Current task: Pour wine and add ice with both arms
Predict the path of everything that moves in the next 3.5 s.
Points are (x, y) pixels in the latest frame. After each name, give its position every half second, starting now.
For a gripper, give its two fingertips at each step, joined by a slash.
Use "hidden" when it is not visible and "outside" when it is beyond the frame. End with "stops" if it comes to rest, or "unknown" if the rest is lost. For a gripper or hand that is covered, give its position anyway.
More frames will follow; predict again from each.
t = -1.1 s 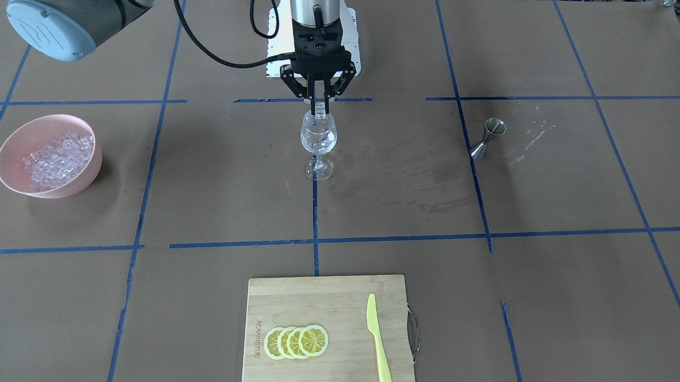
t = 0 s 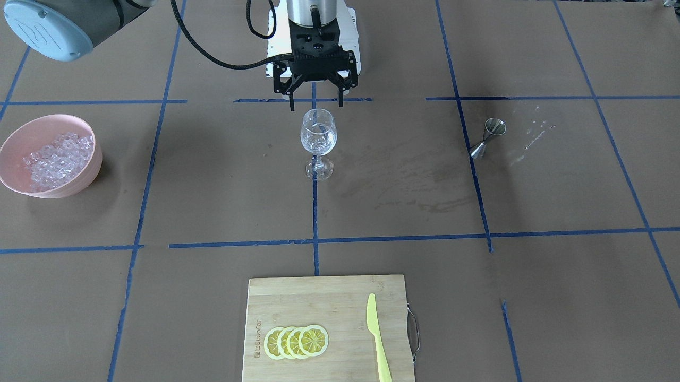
robot's right gripper: (341, 103)/(296, 107) (275, 125)/(226, 134) (115, 168)/(55, 187) outside outside outside stops

